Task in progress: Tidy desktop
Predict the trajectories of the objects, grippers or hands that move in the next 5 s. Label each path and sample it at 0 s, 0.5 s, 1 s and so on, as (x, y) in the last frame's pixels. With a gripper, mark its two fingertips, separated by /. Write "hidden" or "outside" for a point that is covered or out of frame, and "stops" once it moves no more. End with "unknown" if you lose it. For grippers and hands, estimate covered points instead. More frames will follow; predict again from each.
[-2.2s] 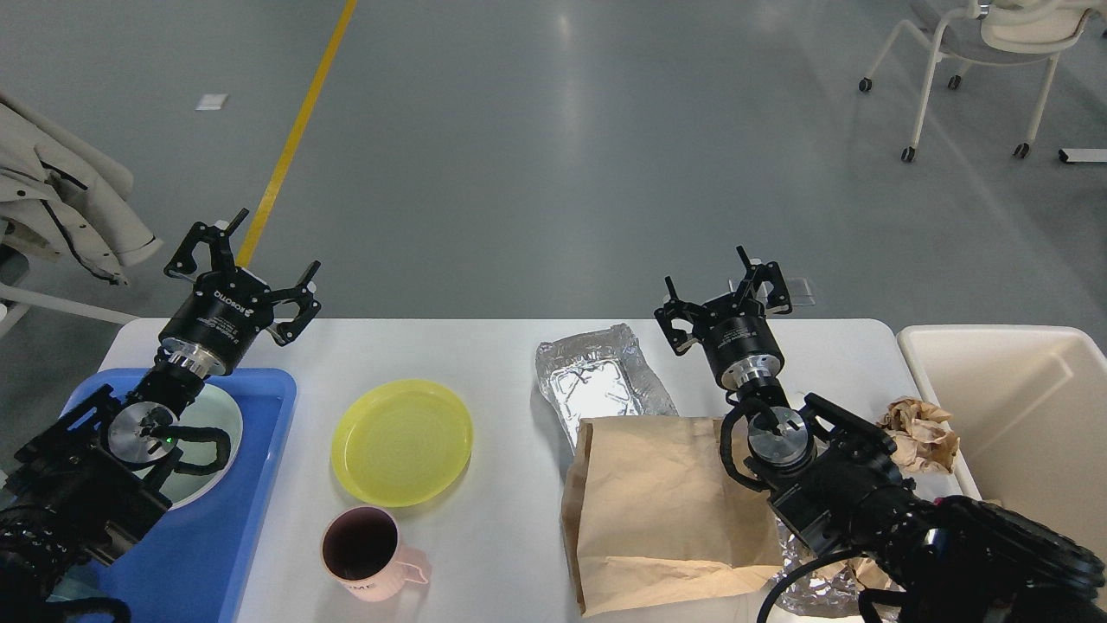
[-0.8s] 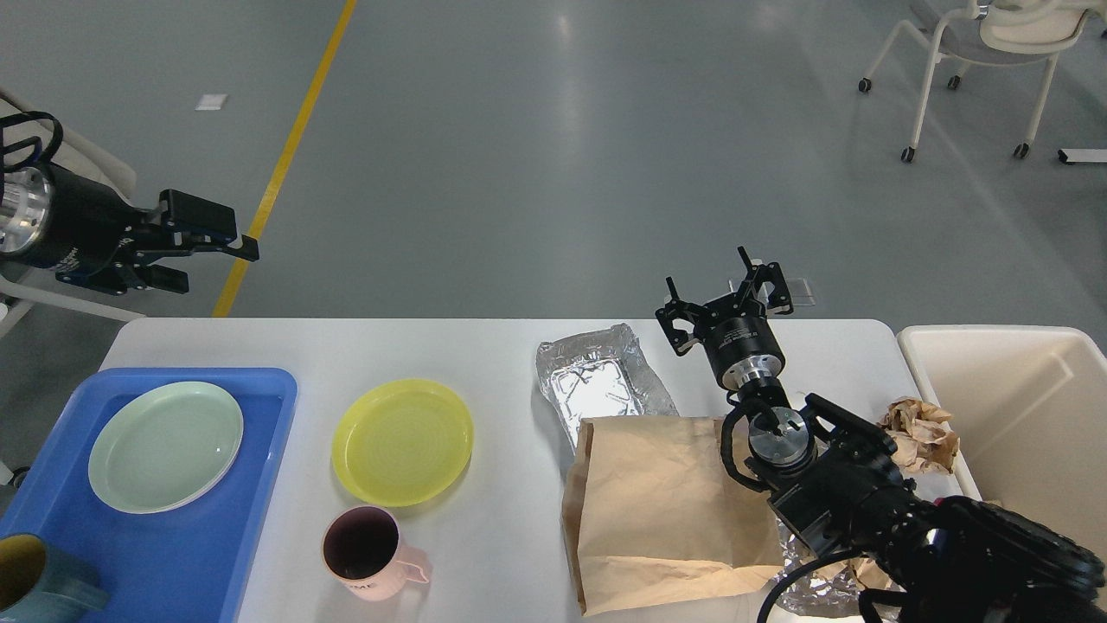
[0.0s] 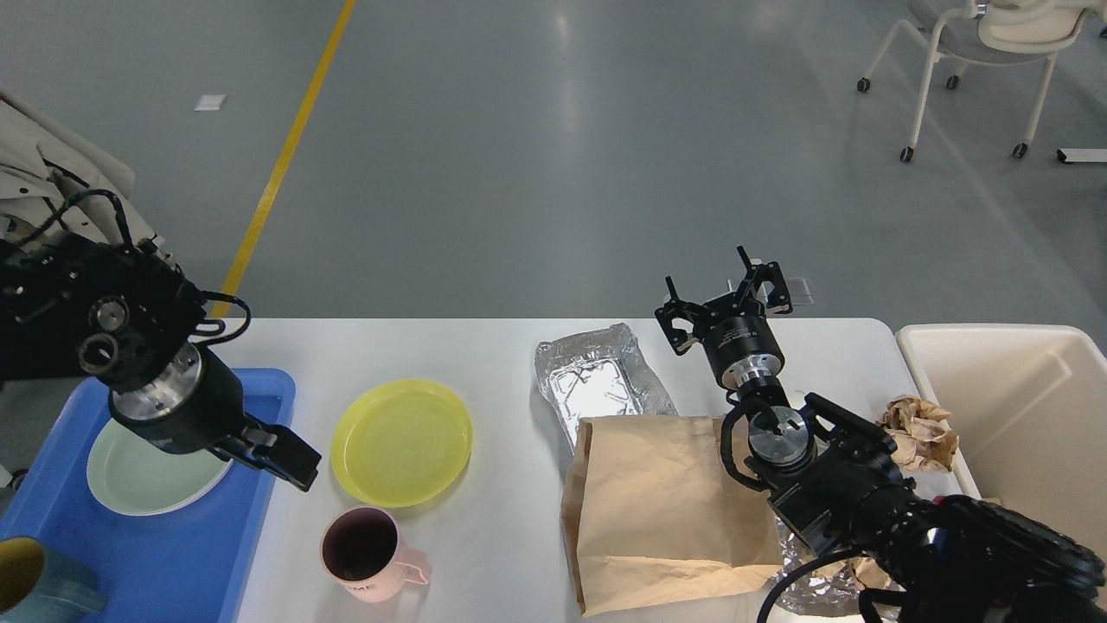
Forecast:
pink mug: (370, 554) (370, 554) (370, 554) (322, 506) (240, 426) (195, 469) (182, 539) (174, 580) stops
robot's left gripper: (313, 482)/(243, 456) (354, 534)/(299, 508) (344, 541)/(328, 532) (330, 534)/(330, 534) (187, 391)/(187, 391) (102, 520)/(102, 520) (138, 561)/(128, 559) (182, 560)/(114, 547) (235, 240)/(162, 234) (343, 410)/(280, 403) (355, 437)/(301, 435)

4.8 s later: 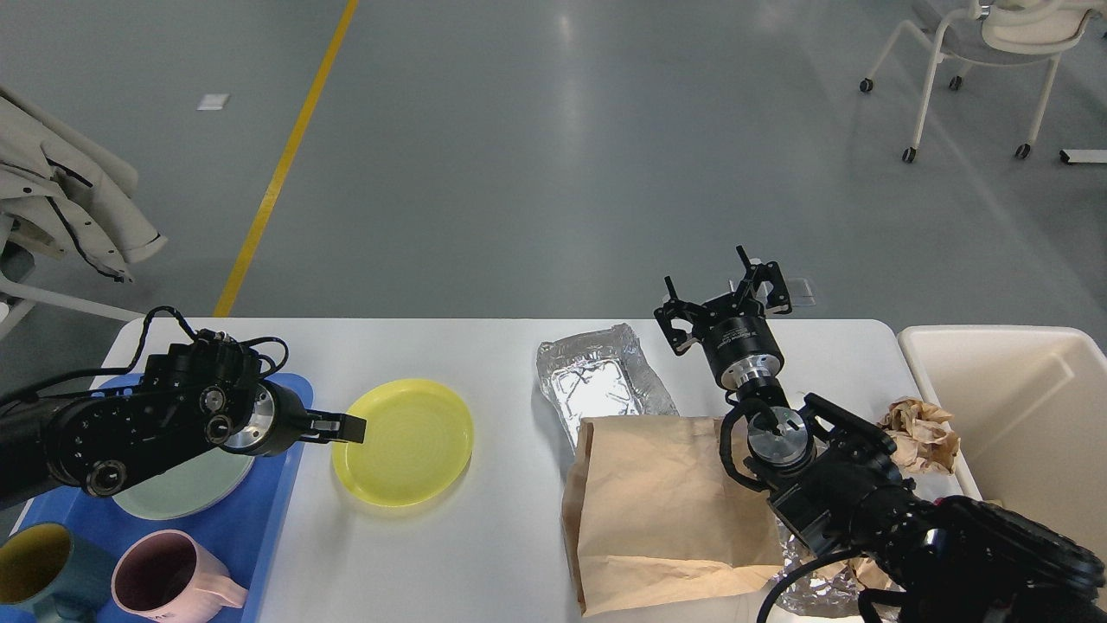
yellow plate: (401, 443) (401, 443) (400, 443) (398, 445) (409, 459) (344, 357) (182, 325) (112, 399) (147, 437) (179, 450) (183, 450)
robot's left gripper: (355, 431)/(295, 427) (362, 441)/(315, 440) (359, 466)/(324, 465) (341, 469)/(341, 469) (348, 453)/(348, 453) (268, 339)/(268, 339) (78, 316)/(78, 316) (23, 402)/(23, 402) (81, 444)/(62, 447) (111, 420)/(40, 435) (112, 126)/(74, 183)

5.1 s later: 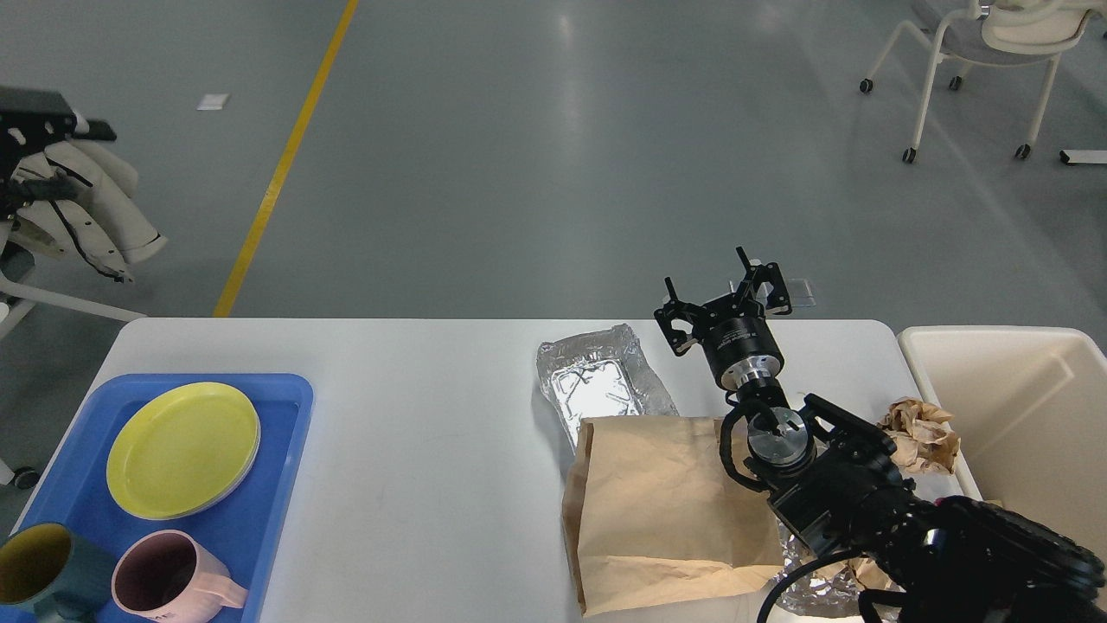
robot's left gripper: (115, 64)/(96, 133) (239, 21)/(296, 108) (279, 86)/(343, 161) (254, 36)/(332, 105) (268, 89)/(342, 151) (256, 199)/(326, 247) (272, 241)/(339, 284) (258, 249)/(325, 290) stops

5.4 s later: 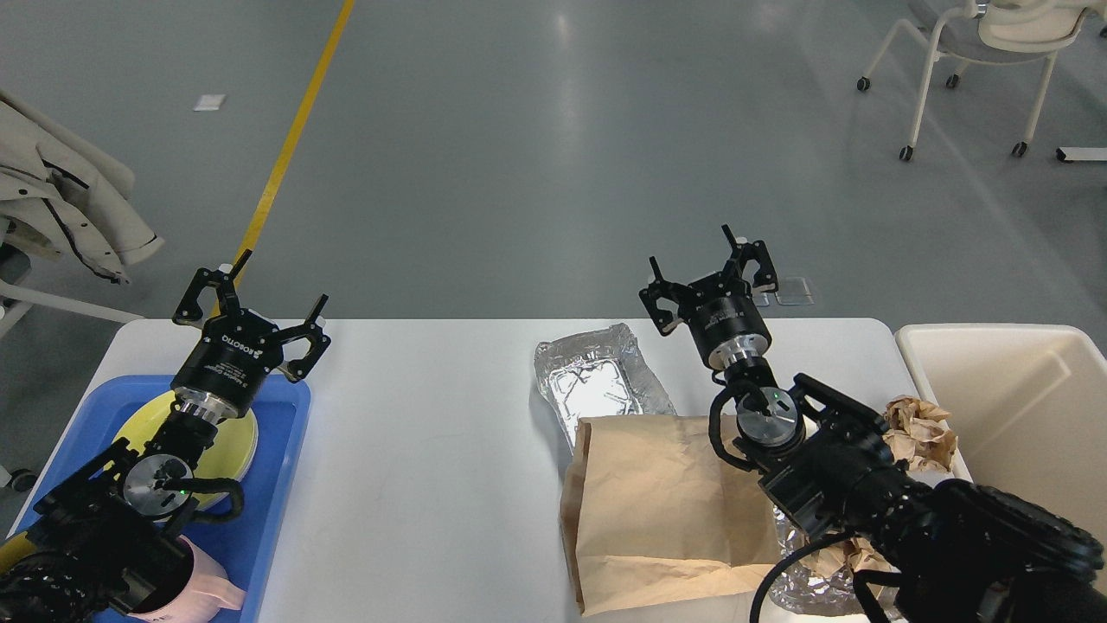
robot's right gripper: (709, 181)/(642, 214) (780, 12)/(696, 51) outside (844, 10)/(760, 55) outside/(724, 37) (674, 168)/(747, 180) (774, 352)/(876, 371) (705, 447)/(791, 444) (740, 498)/(812, 488) (728, 507)/(755, 505) (741, 508)/(741, 508)

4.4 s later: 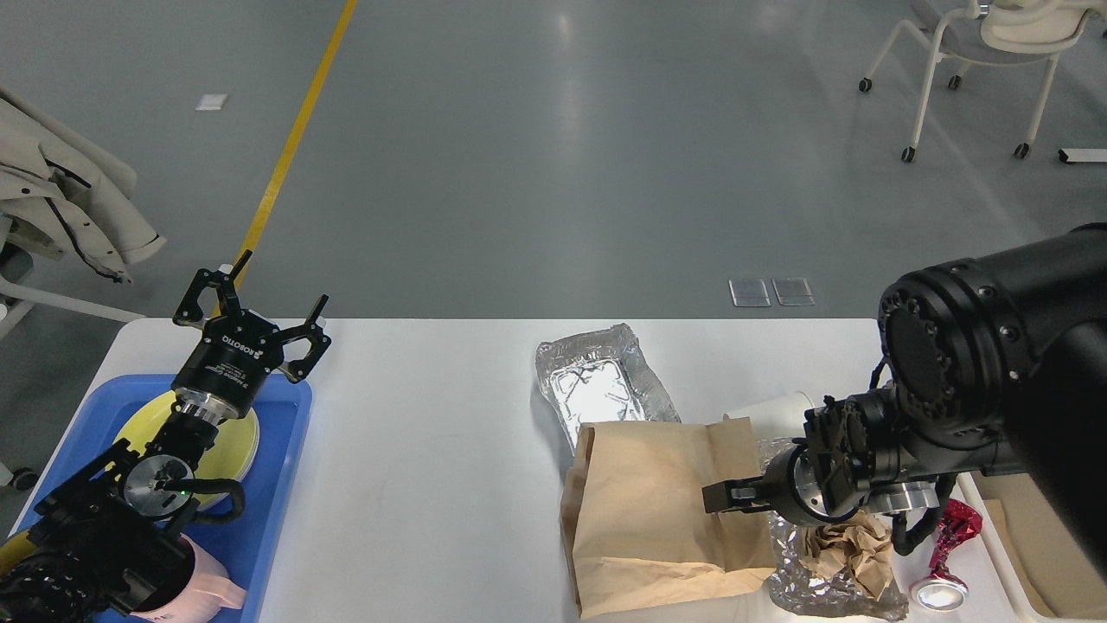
brown paper bag: (668, 516) (678, 514) (713, 423) (768, 282) (1003, 243) (1075, 401) (1033, 490) (1007, 480) (985, 472) stops
rectangular foil tray: (607, 393) (608, 393) (609, 369) (612, 358) stops
crinkled flattened foil tray: (830, 528) (833, 532) (847, 523) (856, 516) stops
crumpled brown paper: (848, 540) (849, 544) (847, 529) (848, 519) stops
robot's right gripper: (727, 506)/(762, 503) (742, 510)/(742, 510) (765, 417)/(765, 417) (826, 214)/(826, 214) outside outside (1034, 440)/outside (917, 256)/(995, 274) (823, 322)/(927, 314) (893, 440)/(975, 434) (880, 482)/(950, 480)

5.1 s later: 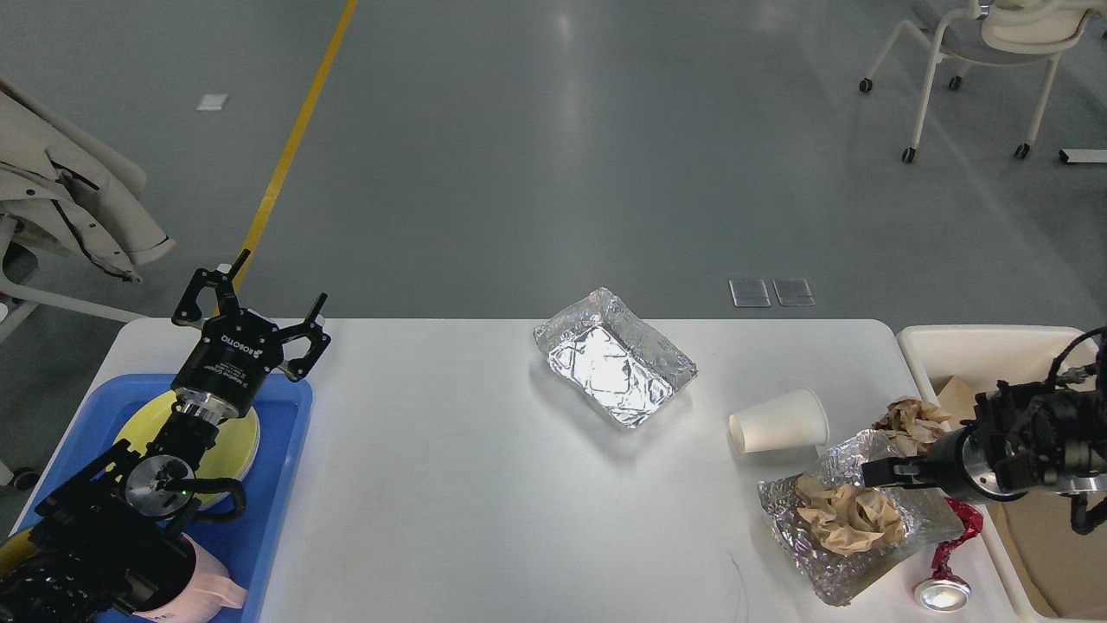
crinkled flattened foil tray: (858, 516) (852, 520) (838, 473) (850, 358) (944, 292) (1058, 384) (1062, 500) (1027, 564) stops
crumpled brown paper: (849, 517) (843, 520) (815, 474) (785, 366) (870, 297) (1023, 385) (1032, 509) (1028, 571) stops
robot's right gripper: (873, 482)/(939, 479) (893, 485)/(893, 485) (897, 476)/(897, 476) (937, 316)/(937, 316) (1084, 234)/(1084, 234) outside outside (1043, 412)/outside (785, 269)/(867, 287) (828, 296)/(916, 304) (869, 385)/(943, 393)

